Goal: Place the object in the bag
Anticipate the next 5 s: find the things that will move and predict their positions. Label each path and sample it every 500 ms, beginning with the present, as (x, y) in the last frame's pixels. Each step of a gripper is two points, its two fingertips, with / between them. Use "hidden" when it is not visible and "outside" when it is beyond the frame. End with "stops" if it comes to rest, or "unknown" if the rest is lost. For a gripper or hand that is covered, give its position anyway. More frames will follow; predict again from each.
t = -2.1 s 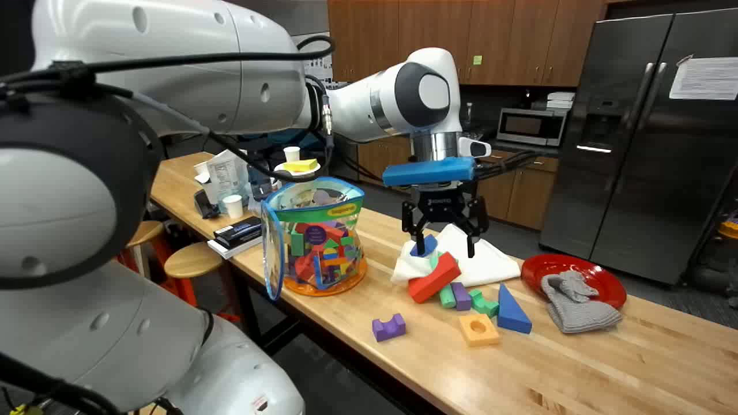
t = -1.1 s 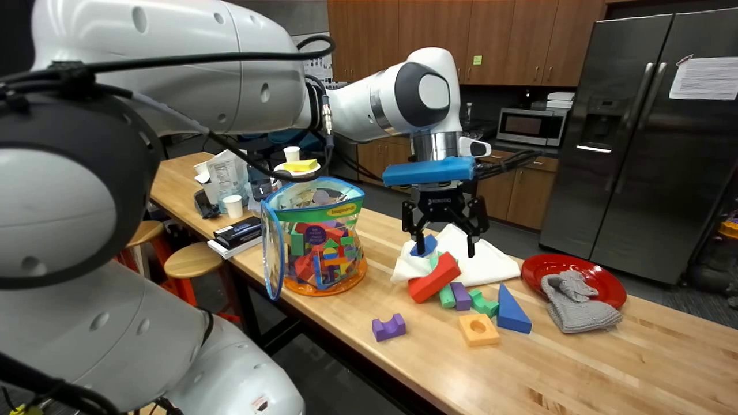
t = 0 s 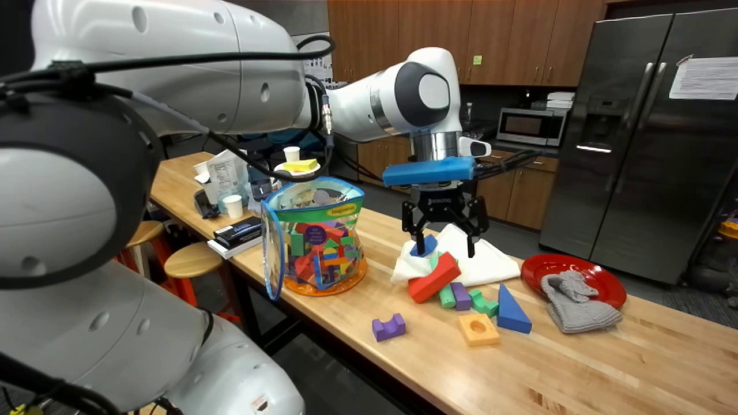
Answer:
gripper: (470, 258)/(424, 255) (470, 258)/(424, 255) (470, 258)/(424, 255) (468, 259)/(422, 256) (466, 261)/(421, 259) (495, 268)/(452, 267) (532, 296)/(488, 296) (523, 311)/(484, 310) (532, 314)/(495, 316) (542, 312)/(505, 316) (538, 311)/(503, 315)

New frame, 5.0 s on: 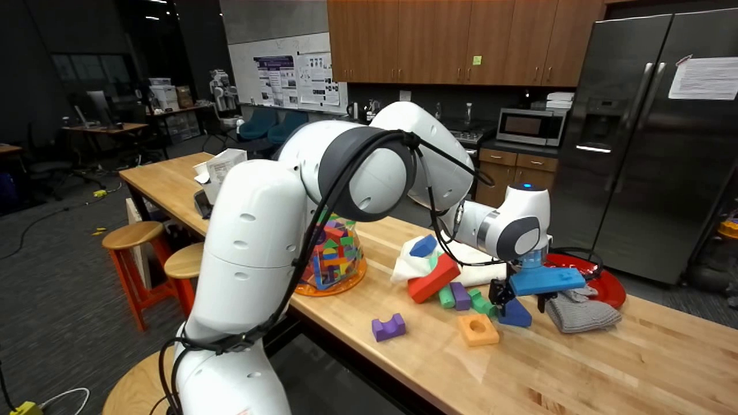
blue triangular block: (512, 310) (499, 304) (497, 304) (502, 302) (506, 300) (508, 292) (501, 268) (487, 244) (469, 221) (452, 197) (434, 179)
gripper: (538, 311)/(503, 315) (524, 316)/(491, 319) (520, 315)/(488, 318) (520, 313)/(497, 316) (530, 312)/(515, 315) (521, 301)/(507, 304) (519, 276)/(505, 278) (500, 251)/(486, 254) (480, 224)/(466, 227) (464, 201)/(450, 204) (446, 182)/(434, 186)

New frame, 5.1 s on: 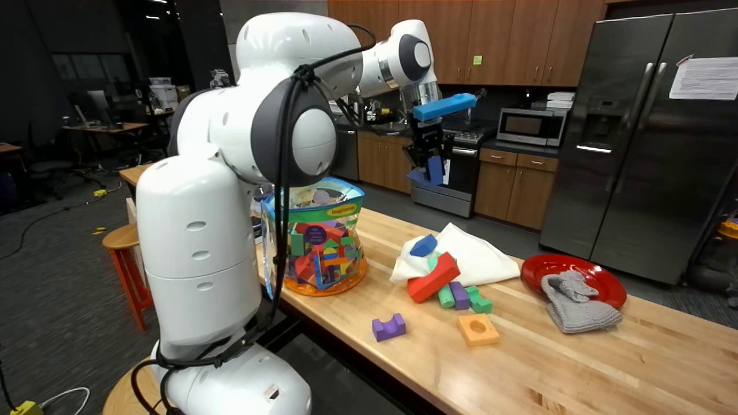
blue triangular block: (429, 174) (408, 158) (386, 159) (362, 162) (342, 168) (340, 185) hidden hidden hidden hidden hidden
gripper: (441, 177)/(429, 181) (421, 160)/(409, 165) (400, 151)/(389, 157) (369, 149)/(359, 155) (355, 168)/(346, 173) (352, 186)/(343, 191) (356, 195)/(343, 203) (356, 195)/(342, 203) (362, 191)/(343, 202) (379, 185)/(357, 196) (400, 203)/(375, 211)

